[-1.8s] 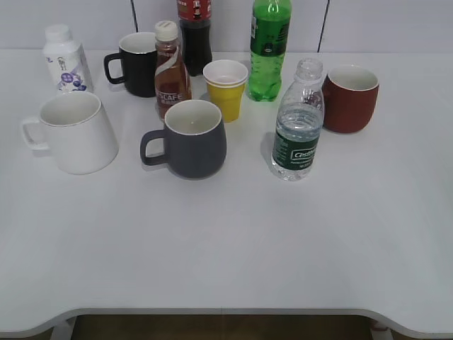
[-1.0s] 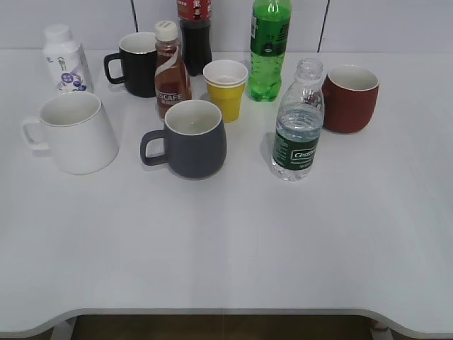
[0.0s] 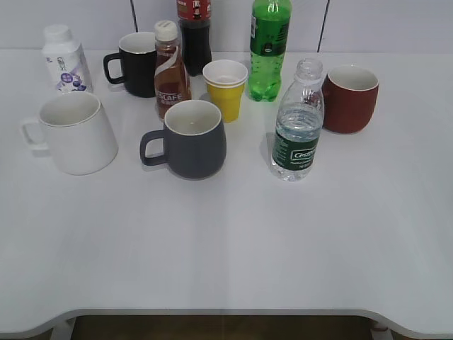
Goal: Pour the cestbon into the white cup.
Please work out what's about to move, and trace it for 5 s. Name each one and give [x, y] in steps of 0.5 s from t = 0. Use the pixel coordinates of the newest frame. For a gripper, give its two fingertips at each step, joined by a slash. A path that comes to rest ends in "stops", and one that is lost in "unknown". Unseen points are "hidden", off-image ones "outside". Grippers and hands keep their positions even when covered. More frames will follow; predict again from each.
white mug: [75, 132] [75, 132] [75, 132] [75, 132] [75, 132] [75, 132] [64, 111] [54, 90] [60, 88] [65, 87] [68, 93]
robot's left gripper: outside outside outside outside/[1, 135] [2, 144]/[27, 145] [18, 133]/[37, 134] [33, 124]/[35, 124] [7, 57]/[10, 58] [7, 42]/[10, 43] [26, 47]/[29, 48] [29, 52]/[32, 53]
robot's right gripper: outside outside outside outside outside outside outside outside [422, 42]/outside [310, 143]/[343, 129] [288, 149]/[322, 136]

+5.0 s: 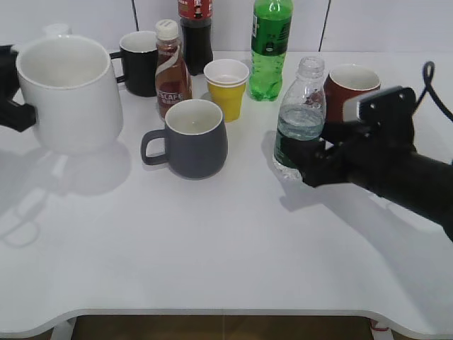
white mug: [68, 93] [95, 124] [151, 167] [152, 181] [166, 188] [167, 189] [167, 189] [167, 190] [168, 191] [167, 183] [119, 131]
clear Cestbon water bottle: [300, 122] [290, 111] [258, 64] [239, 68] [235, 77] [234, 82] [232, 81] [232, 77] [232, 73] [236, 65] [282, 64]
robot's left gripper: [30, 55]/[33, 56] [65, 79]/[67, 80] [127, 116]/[129, 118] [124, 135]/[126, 137] [138, 139]/[140, 141] [138, 140]/[140, 141] [138, 140]/[140, 141] [139, 141]/[141, 143] [139, 141]/[141, 143] [140, 133]/[142, 135] [85, 78]/[87, 79]
robot's right gripper: [287, 144]/[320, 132] [268, 141]/[291, 126] [248, 94]/[269, 59] [239, 92]/[245, 46] [243, 93]/[238, 48] [246, 91]/[234, 48] [244, 89]/[232, 46] [244, 86]/[229, 44] [244, 86]/[229, 44] [240, 83]/[240, 36] [237, 44]/[269, 26]

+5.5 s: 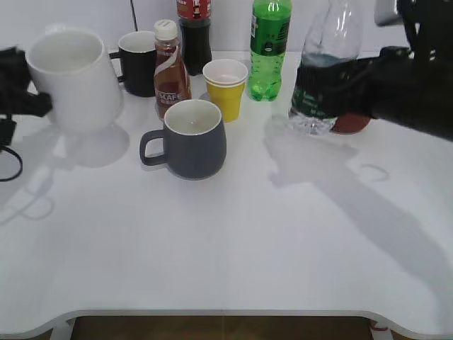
white mug: [74, 81] [94, 121] [97, 131] stops
clear Cestbon water bottle: [326, 62] [325, 72] [325, 74] [325, 74] [321, 82] [305, 108] [298, 118] stops
robot's left gripper: [33, 53]/[35, 53] [64, 109]/[66, 109] [64, 109]/[69, 110] [52, 115]/[65, 118] [35, 130]/[51, 134] [18, 119]/[36, 123] [4, 111]/[23, 116] outside outside stops
robot's right gripper: [304, 74]/[335, 69] [304, 90]/[333, 83] [303, 90]/[333, 83] [303, 90]/[333, 83] [305, 93]/[335, 85] [283, 131]/[309, 122] [280, 113]/[313, 99] [331, 61]/[375, 38] outside outside outside

